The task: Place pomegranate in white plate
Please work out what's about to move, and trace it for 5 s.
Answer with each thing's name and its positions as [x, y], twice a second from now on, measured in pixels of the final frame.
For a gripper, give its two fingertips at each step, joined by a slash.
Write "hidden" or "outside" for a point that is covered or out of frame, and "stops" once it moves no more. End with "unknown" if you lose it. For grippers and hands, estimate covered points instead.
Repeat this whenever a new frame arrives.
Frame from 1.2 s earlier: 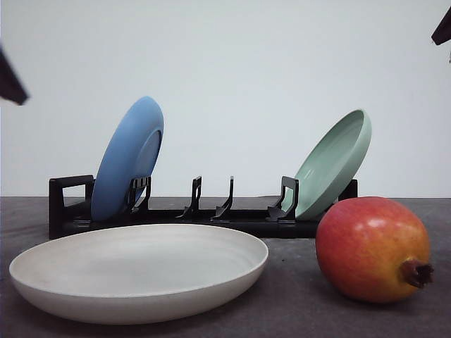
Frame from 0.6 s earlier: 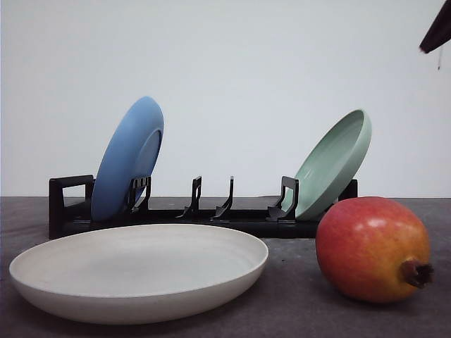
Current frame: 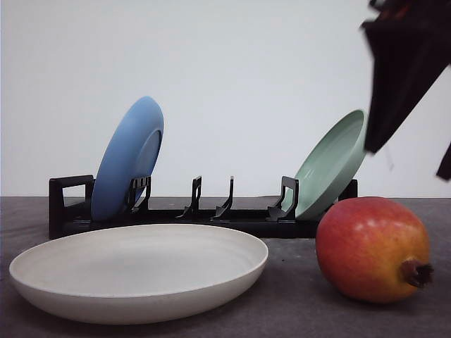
red pomegranate: [373, 250] [373, 250] [379, 245] [330, 217] [233, 194] [195, 218] [164, 237] stops
right gripper: [370, 151]/[441, 177] [323, 214]/[412, 234] [325, 242]/[414, 251] [284, 217]/[364, 223] [188, 192]/[265, 197] [145, 214]/[230, 214] [126, 215]/[213, 216] [220, 149]/[288, 168] [345, 142]/[404, 164] [362, 132]/[422, 156] [379, 122]/[440, 148]

